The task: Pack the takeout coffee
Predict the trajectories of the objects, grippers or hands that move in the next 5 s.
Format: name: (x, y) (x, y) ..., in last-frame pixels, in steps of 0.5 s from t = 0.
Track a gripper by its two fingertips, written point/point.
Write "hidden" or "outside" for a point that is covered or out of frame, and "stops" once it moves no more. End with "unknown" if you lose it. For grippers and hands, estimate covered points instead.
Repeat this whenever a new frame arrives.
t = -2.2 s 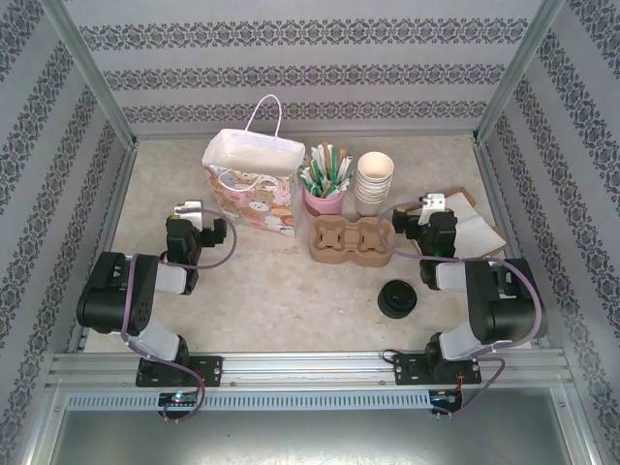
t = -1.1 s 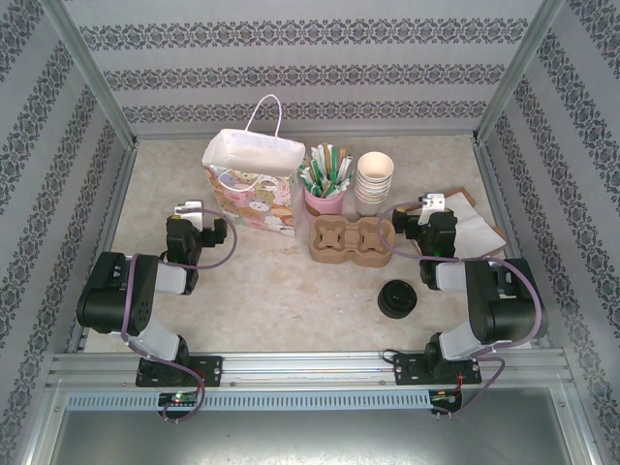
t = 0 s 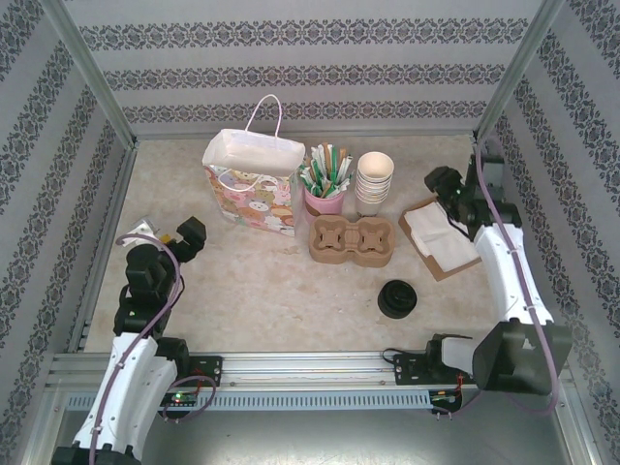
black paper coffee cup: (374, 174) (374, 174) (374, 174) (374, 174) (375, 175) (376, 175) (376, 175) (376, 176) (375, 175) (378, 169) (380, 163)
robot's left gripper: (169, 235)/(195, 219) (177, 238)/(202, 223) (203, 245)/(221, 232) (214, 246)/(229, 233) (215, 247)/(229, 233) (216, 247)/(229, 233) (217, 248)/(230, 234) (218, 248)/(231, 234) (218, 248)/(231, 234) (220, 246)/(232, 233) (224, 248)/(236, 235)
robot's right gripper: (431, 179)/(443, 196) (399, 156)/(409, 165) (388, 157)/(398, 162) (387, 163)/(395, 166) (388, 163)/(397, 167) (388, 166)/(399, 171) (391, 168)/(398, 171) (391, 170)/(399, 174) (396, 170)/(397, 171) (402, 160)/(402, 161) (415, 143)/(415, 144)

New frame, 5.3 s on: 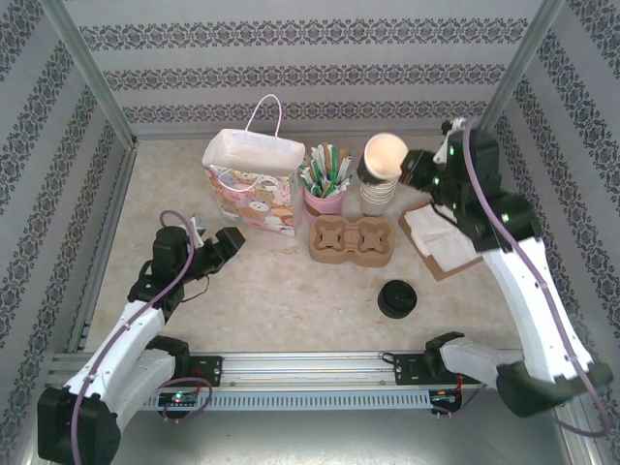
black paper coffee cup: (382, 160) (329, 265) (327, 274) (325, 283) (323, 290) stops
black plastic lid: (397, 296) (397, 296) (397, 296) (397, 296) (397, 296) (397, 296) (397, 296) (397, 296) (396, 296) (397, 289) (397, 278)
robot's left gripper: (233, 248)/(246, 236) (258, 255)/(273, 243) (252, 246)/(266, 235) (252, 248)/(267, 237) (250, 254)/(266, 242) stops
robot's right gripper: (408, 158)/(409, 159) (351, 255)/(352, 255) (332, 279)/(333, 279) (335, 281)/(342, 281) (357, 265)/(381, 271) (396, 285)/(426, 298) (387, 288)/(418, 300) (386, 288)/(414, 299) (386, 289)/(413, 299) (387, 289)/(411, 298) (388, 278)/(413, 286)

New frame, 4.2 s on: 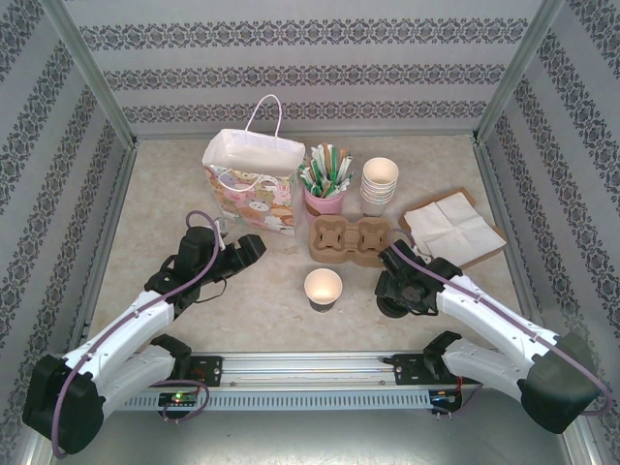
black plastic lid: (396, 295) (397, 285) (387, 275) (342, 273) (335, 278) (328, 283) (323, 287) stops
robot's left gripper: (247, 256)/(265, 245) (247, 256)/(265, 245) (248, 257)/(265, 247) (249, 262)/(267, 252) (250, 263)/(268, 253) (251, 264)/(269, 254) (252, 265)/(270, 255) stops
robot's right gripper: (386, 289)/(413, 299) (388, 289)/(412, 297) (382, 270)/(408, 275) (326, 276)/(352, 269) (310, 291)/(334, 281) (312, 289)/(337, 280) (311, 288)/(336, 280) (311, 288)/(336, 280) (313, 286)/(337, 280) (312, 288)/(335, 282) (312, 290)/(335, 284)

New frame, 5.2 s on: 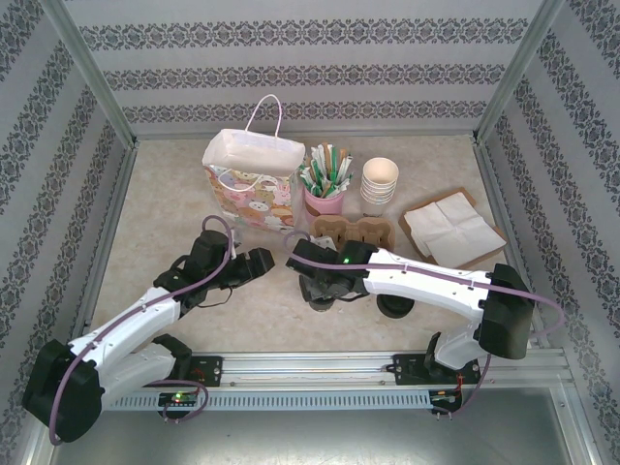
robot's left gripper: (257, 270)/(274, 261) (258, 270)/(275, 262) (258, 268)/(276, 261) (258, 266)/(276, 259) (257, 265)/(274, 259) (250, 261)/(270, 254) (237, 241)/(260, 236) (230, 227)/(255, 223) (220, 237)/(246, 233) stops
robot's right gripper: (312, 290)/(335, 284) (310, 288)/(332, 279) (311, 297)/(328, 277) (320, 308)/(331, 281) (319, 302)/(332, 272) (317, 266)/(346, 248) (337, 242)/(355, 217) (360, 239)/(364, 215) (353, 248)/(352, 229) stops

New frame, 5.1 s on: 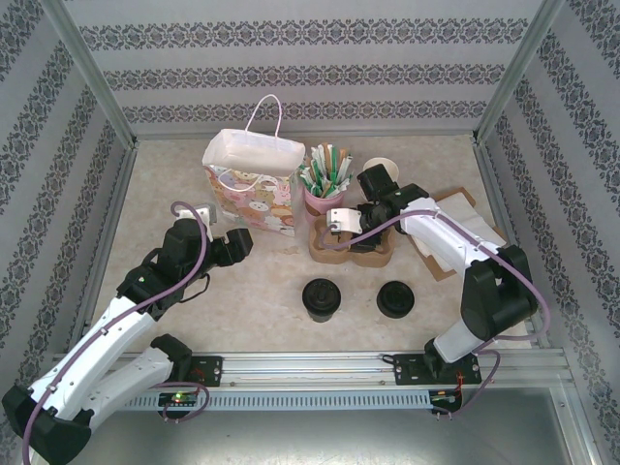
brown pulp cup carrier: (352, 239) (352, 239) (352, 237) (352, 234) (352, 232) (352, 231) (351, 228) (350, 225) (349, 222) stops
robot's left gripper: (221, 239)/(247, 235) (221, 239)/(248, 235) (221, 239)/(248, 235) (221, 239)/(248, 235) (221, 239)/(248, 235) (221, 239)/(248, 235) (221, 239)/(248, 235) (221, 238)/(248, 235) (222, 217)/(248, 212) (227, 200)/(247, 185) (238, 191)/(247, 178)
robot's right gripper: (351, 245)/(350, 227) (352, 246)/(351, 228) (352, 247)/(351, 230) (352, 249)/(351, 232) (351, 248)/(351, 232) (351, 249)/(351, 234) (351, 245)/(351, 235) (350, 241)/(350, 230) (351, 233)/(353, 221) (352, 233)/(356, 222) (347, 227)/(352, 218)

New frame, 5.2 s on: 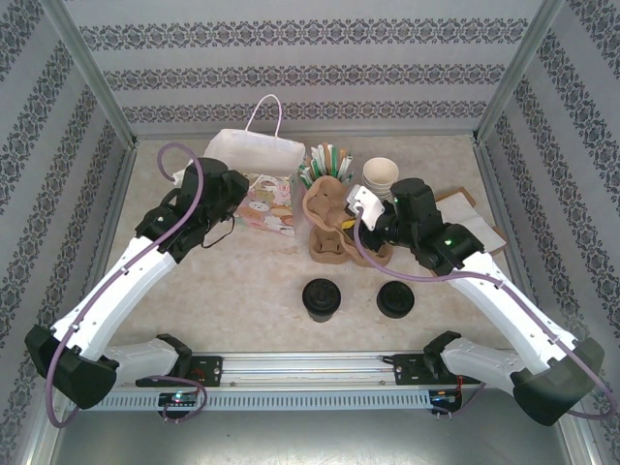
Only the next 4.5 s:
brown pulp cup carrier: (344, 221) (328, 204) (311, 190) (296, 185) (283, 182) (268, 177) (243, 183) (235, 190) (239, 199) (246, 208)
cartoon-print paper bag: (254, 180) (253, 183) (250, 191) (252, 211) (263, 225) (262, 229) (254, 232) stops
robot's left gripper: (239, 185)/(242, 180) (227, 184)/(227, 184) (220, 191)/(220, 191) (226, 194)/(226, 193) (235, 207)/(235, 207) (229, 226)/(230, 224) (208, 245)/(226, 231) (178, 243)/(208, 226) (166, 224)/(200, 209) (164, 211)/(198, 196)
robot's right gripper: (344, 224)/(349, 216) (325, 216)/(330, 208) (310, 197)/(316, 190) (300, 190)/(306, 184) (288, 188)/(295, 182) (271, 185)/(278, 179) (244, 188)/(251, 182) (235, 194)/(243, 187) (241, 205)/(248, 198) (245, 211)/(251, 205)

